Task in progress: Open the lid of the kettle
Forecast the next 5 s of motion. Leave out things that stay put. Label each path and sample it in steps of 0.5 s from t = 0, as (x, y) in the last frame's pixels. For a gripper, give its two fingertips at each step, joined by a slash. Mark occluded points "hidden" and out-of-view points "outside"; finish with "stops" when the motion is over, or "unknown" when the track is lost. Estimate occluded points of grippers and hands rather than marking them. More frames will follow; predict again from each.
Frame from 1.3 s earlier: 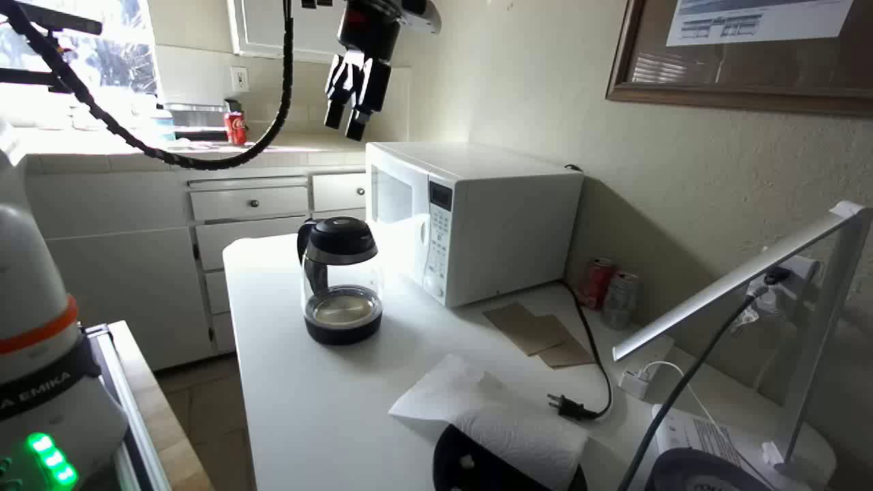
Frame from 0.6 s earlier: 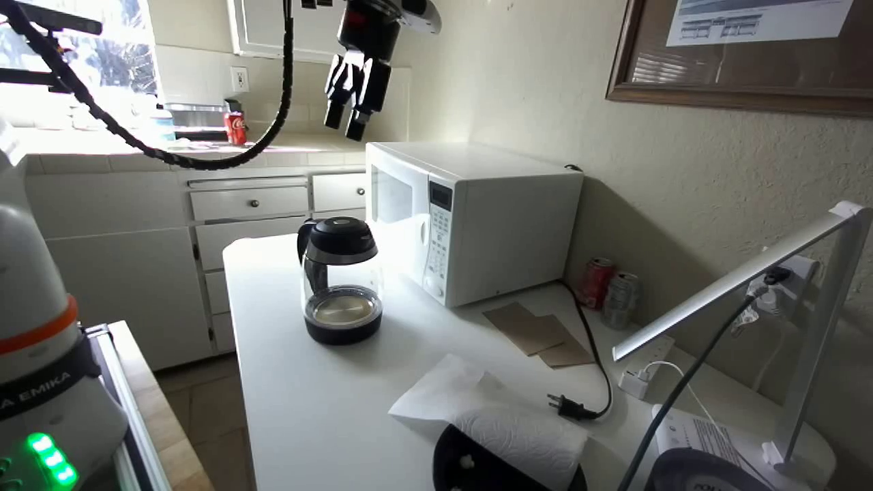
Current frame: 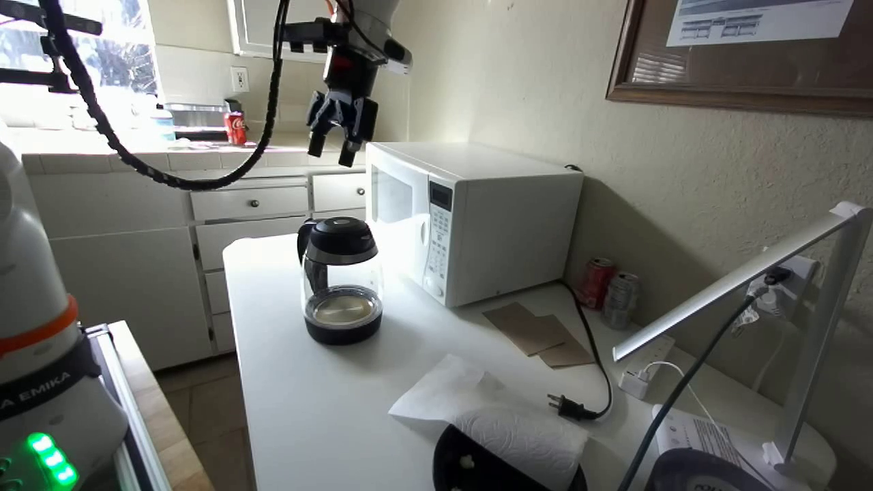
gripper: (346, 167)/(316, 158) (354, 195)/(325, 188) (355, 207)/(347, 205) (349, 212)/(349, 212) (345, 215)/(345, 215) (340, 219)/(340, 219) (337, 223)/(337, 223) (337, 223)/(337, 223) (338, 223)/(337, 223) (338, 202)/(337, 202) (335, 202)/(334, 202)

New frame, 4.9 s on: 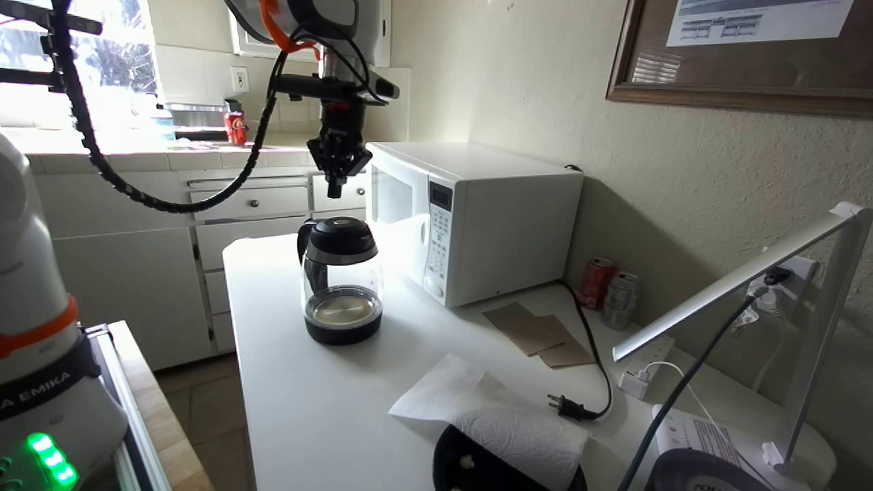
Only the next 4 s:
gripper: (336, 198)/(335, 198) (332, 216)/(332, 216) (334, 221)/(334, 221) (336, 221)/(336, 221) (341, 221)/(341, 221) (341, 221)/(341, 221) (342, 223)/(342, 223) (352, 210)/(342, 207) (366, 184)/(335, 176)

